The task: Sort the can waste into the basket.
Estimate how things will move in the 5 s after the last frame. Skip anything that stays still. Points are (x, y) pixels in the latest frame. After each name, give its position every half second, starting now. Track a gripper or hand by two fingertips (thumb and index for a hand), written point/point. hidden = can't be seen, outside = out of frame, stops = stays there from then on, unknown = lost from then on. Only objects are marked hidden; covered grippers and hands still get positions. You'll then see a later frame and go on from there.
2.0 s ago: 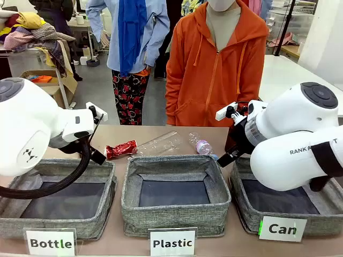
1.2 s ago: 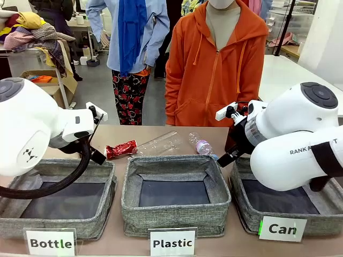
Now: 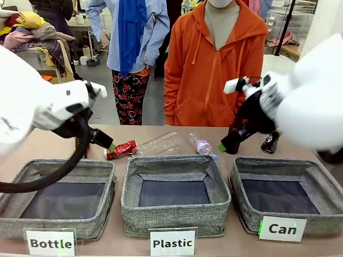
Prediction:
large clear plastic bottle: (158, 147) (158, 147) (158, 147) (158, 147) (158, 147) (158, 147) (158, 145) (158, 137) (162, 152) (175, 187) (183, 192)
hand on the left: outside outside outside outside outside outside (178, 140)/(149, 137) (177, 124)/(151, 126) (178, 128)/(153, 136) (181, 130)/(164, 138) (182, 99)/(177, 104)
robot's left gripper: (111, 151)/(91, 142) (58, 139)/(52, 134) outside outside stops
robot's right gripper: (238, 139)/(220, 150) (273, 128)/(265, 125) (337, 146)/(339, 126) outside outside (342, 152)/(342, 134) (323, 133)/(314, 138) (319, 133)/(308, 140) (317, 132)/(307, 140) (304, 137)/(295, 145) (290, 139)/(283, 147)

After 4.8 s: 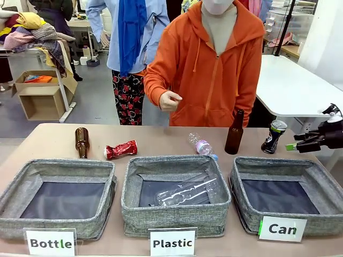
large clear plastic bottle: (186, 193) (179, 189) (173, 186) stops
dented black Pepsi can: (273, 137) (273, 137) (273, 137) (273, 137) (273, 137) (274, 137) hidden hidden (320, 164) (307, 174) (285, 191)
brown glass bottle: (235, 134) (235, 134) (235, 134) (235, 134) (235, 134) (235, 134) (235, 133) (231, 129) (210, 111) (167, 110) (109, 122)
hand on the left: (182, 99)/(177, 104) outside outside outside outside outside outside (173, 126)/(169, 131) (191, 112)/(194, 119) (169, 109)/(169, 116) (121, 113)/(110, 118)
hand on the right: outside outside outside outside outside (224, 124)/(230, 128) (225, 129)/(235, 133) (222, 129)/(234, 133) (209, 105)/(207, 114) (200, 100)/(194, 111) (194, 108)/(190, 118)
robot's right gripper: (295, 139)/(287, 147) (288, 137)/(279, 144) (285, 135)/(275, 141) (278, 133)/(269, 140) (268, 132)/(266, 134) (268, 132)/(267, 133) (311, 128)/(309, 130) (341, 140)/outside (320, 167)/(325, 174) (305, 164)/(308, 173) (303, 162)/(308, 175)

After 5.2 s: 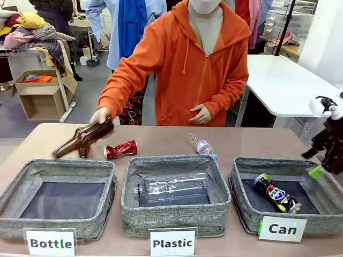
brown glass bottle: (86, 137) (74, 186) (70, 206) (71, 209) stops
hand on the left: (100, 123)/(89, 128) (87, 161)/(76, 163) (84, 159)/(74, 153) outside outside outside outside (144, 126)/(138, 126) (114, 117)/(108, 114) (90, 133)/(73, 129) (88, 148)/(71, 150)
hand on the right: (191, 110)/(189, 120) (189, 112)/(188, 122) (191, 111)/(191, 122) (200, 112)/(198, 122) (196, 111)/(193, 120) (188, 111)/(186, 120) (187, 110)/(184, 120) (194, 107)/(190, 115) (198, 107)/(193, 114) (185, 110)/(181, 119) (180, 112)/(176, 120)
robot's left gripper: outside outside outside outside outside outside outside outside (4, 132)/(1, 146) (83, 130)/(71, 128) outside
robot's right gripper: (304, 159)/(310, 175) (308, 158)/(314, 174) (303, 156)/(309, 169) (290, 130)/(304, 122) (297, 130)/(317, 113) (295, 127)/(315, 111) stops

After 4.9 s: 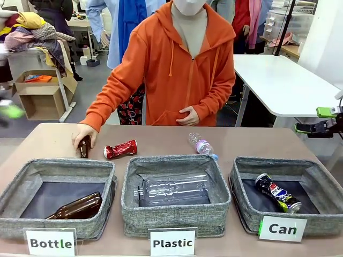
brown glass bottle: (84, 144) (64, 155) (53, 172) (56, 197) (55, 201) stops
hand on the left: (92, 147)/(75, 148) (69, 155)/(54, 156) (60, 157)/(48, 156) (71, 148)/(65, 146) (128, 114)/(120, 118) outside outside outside outside outside outside
hand on the right: (180, 111)/(176, 120) (180, 113)/(177, 122) (182, 113)/(180, 123) (190, 112)/(187, 121) (196, 109)/(192, 118) (197, 106)/(192, 116) (190, 106)/(185, 115) (185, 105)/(181, 114) (189, 106)/(185, 112) (195, 121)/(203, 127) (194, 135)/(197, 138)
robot's left gripper: (30, 118)/(22, 125) outside outside outside outside (2, 112)/outside (107, 127)/(93, 120) (123, 130)/(112, 115) (126, 130)/(116, 114) (126, 127)/(124, 110) (128, 144)/(126, 129)

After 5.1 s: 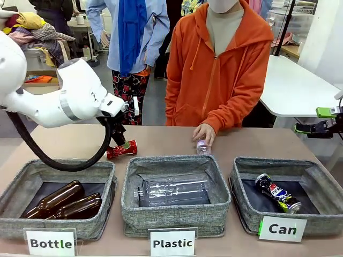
small plastic bottle with blue cap: (203, 146) (197, 134) (185, 158) (190, 170) (181, 179) stops
crushed red can: (121, 150) (121, 150) (121, 150) (121, 149) (114, 132) (81, 120) (62, 160) (120, 146) (192, 136) (299, 148) (311, 185)
hand on the right: (193, 137)/(195, 140) (203, 120)/(202, 125) (191, 140)/(191, 145) (199, 134)/(203, 141) (215, 125)/(221, 130) outside outside outside outside outside outside
robot's left gripper: (127, 147)/(125, 132) (122, 160)/(120, 146) (122, 158)/(121, 148) (121, 156)/(121, 150) (114, 140)/(114, 133) (84, 128)/(88, 120) (57, 173)/(65, 162) (71, 161)/(78, 151) (182, 146)/(185, 135) (304, 164)/(301, 153) (314, 193)/(312, 183)
robot's right gripper: (295, 128)/(316, 111) (295, 128)/(316, 111) (295, 128)/(316, 111) (295, 128)/(316, 111) (295, 128)/(316, 111) (295, 128)/(316, 111) (295, 128)/(316, 111) (297, 130)/(317, 113) outside outside outside

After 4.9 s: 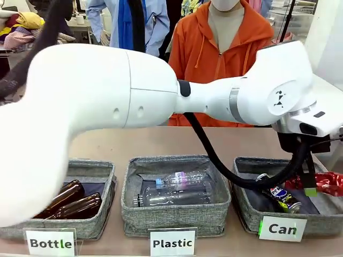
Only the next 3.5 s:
dented black Pepsi can: (278, 194) (281, 192) stops
crushed red can: (316, 183) (292, 190) (267, 198) stops
robot's left gripper: (314, 195)/(312, 185) (307, 180)/(304, 168) (301, 177)/(295, 155) (297, 171)/(291, 149) (265, 141)/(255, 128) (176, 118)/(169, 117) (78, 130)/(78, 141) (70, 134)/(73, 147)
robot's right gripper: outside outside outside outside outside (301, 146)/(315, 129) (262, 146)/(268, 125) (261, 146)/(267, 125)

